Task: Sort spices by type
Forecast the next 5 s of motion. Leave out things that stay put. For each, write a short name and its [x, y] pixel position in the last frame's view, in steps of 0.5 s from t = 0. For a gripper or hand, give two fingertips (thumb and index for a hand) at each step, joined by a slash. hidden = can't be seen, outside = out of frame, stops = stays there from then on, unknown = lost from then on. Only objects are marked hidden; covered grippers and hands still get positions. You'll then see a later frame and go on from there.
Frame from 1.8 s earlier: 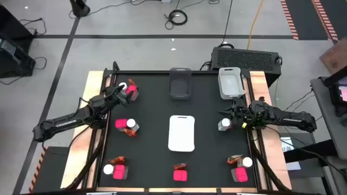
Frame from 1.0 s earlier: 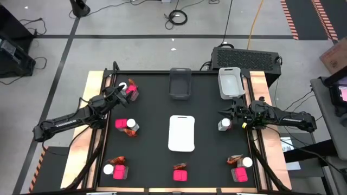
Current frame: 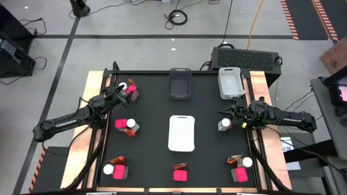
left gripper: [125, 86]/[133, 93] [125, 86]/[133, 93] [125, 86]/[133, 93] [124, 86]/[132, 93] [123, 86]/[131, 94] [122, 87]/[129, 94] [120, 88]/[125, 97] [127, 89]/[127, 101] [137, 105]/[129, 116] [135, 119]/[125, 127] [129, 122]/[121, 131]
right gripper: [218, 112]/[219, 113] [218, 111]/[218, 113] [218, 111]/[218, 112] [212, 107]/[212, 110] [202, 102]/[202, 107] [192, 97]/[192, 104] [190, 99]/[191, 107] [191, 102]/[192, 111] stops

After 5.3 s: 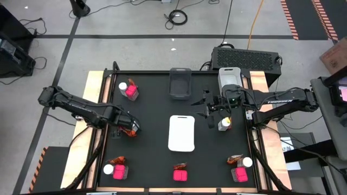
pink-lidded spice jar: [122, 124] [122, 124] [122, 123] [126, 116] [138, 101] [161, 91] [171, 85] [179, 79] [178, 76] [177, 74] [176, 74]
left gripper: [128, 121]/[120, 131] [126, 120]/[121, 130] [126, 119]/[121, 129] [130, 112]/[126, 122] [140, 95]/[138, 107] [161, 85]/[163, 96] [171, 79]/[174, 90] [178, 75]/[181, 84] [177, 72]/[181, 81] [174, 70]/[178, 79] [174, 70]/[178, 80]
right gripper: [190, 105]/[192, 113] [190, 105]/[192, 113] [190, 105]/[192, 113] [190, 105]/[192, 113] [190, 105]/[192, 113] [194, 111]/[196, 118] [197, 111]/[198, 117] [199, 110]/[200, 115] stops
human hand: outside outside outside outside outside outside outside [165, 190]/[158, 184] [161, 186]/[156, 177] [160, 183]/[155, 173] [159, 182]/[155, 172]

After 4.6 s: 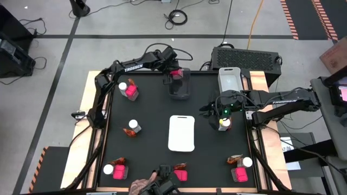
left gripper: [174, 69]/[178, 79] [174, 70]/[178, 80] [173, 71]/[177, 81] [173, 72]/[176, 83] [169, 71]/[174, 84] [162, 68]/[167, 81] [149, 85]/[148, 98] [136, 135]/[127, 143] [132, 168]/[118, 175] [131, 172]/[116, 180] [130, 170]/[116, 179]
right gripper: [198, 109]/[199, 114] [198, 109]/[199, 114] [198, 109]/[199, 114] [198, 109]/[199, 114] [199, 109]/[199, 114] [199, 109]/[199, 114] [198, 109]/[199, 115] [196, 110]/[197, 116] [196, 112]/[197, 119] [196, 114]/[198, 121] [196, 114]/[198, 122]

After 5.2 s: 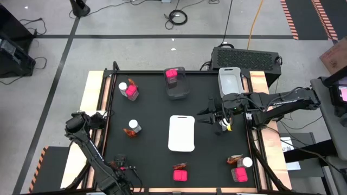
pink-lidded spice jar: [120, 172] hidden hidden hidden hidden hidden hidden hidden hidden [157, 108] [170, 82]
left gripper: [130, 170]/[116, 179] [130, 170]/[116, 178] [130, 171]/[116, 178] [128, 171]/[115, 178] [127, 171]/[115, 177] [127, 170]/[117, 177] [130, 172]/[119, 178] [138, 155]/[129, 163] [147, 139]/[139, 148] [158, 103]/[156, 113] [168, 77]/[172, 87]
right gripper: [196, 114]/[198, 121] [196, 113]/[197, 120] [195, 113]/[197, 121] [195, 114]/[197, 121] [195, 113]/[197, 121] [195, 113]/[197, 121] [195, 113]/[197, 120] [195, 110]/[197, 118] [195, 107]/[197, 115] [194, 106]/[197, 113] [195, 99]/[195, 105]

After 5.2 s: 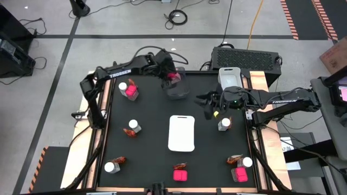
left gripper: [171, 73]/[176, 83] [173, 78]/[177, 87] [171, 77]/[175, 87] [171, 76]/[175, 87] [170, 76]/[174, 88] [167, 76]/[172, 88] [152, 78]/[159, 89] [136, 81]/[146, 91] [128, 83]/[139, 92] [127, 85]/[138, 94] [127, 86]/[137, 95]
human hand: [156, 194]/[149, 192] [158, 194]/[152, 189] [158, 190]/[151, 185] [157, 190]/[150, 184] [156, 190]/[149, 182] [156, 190]/[149, 181] outside outside outside outside outside

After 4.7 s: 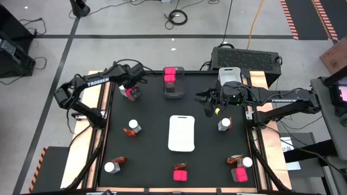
pink-lidded spice jar: [132, 93] [132, 93] [132, 93] [135, 93] [149, 88] [164, 83] [169, 85] [170, 88] stops
left gripper: [126, 86]/[137, 94] [127, 87]/[137, 95] [127, 88]/[136, 95] [130, 87]/[139, 95] [146, 82]/[152, 91] [161, 77]/[165, 87] [167, 79]/[170, 90] [169, 82]/[172, 92] [168, 83]/[172, 94] [168, 82]/[172, 95] [172, 81]/[174, 95]

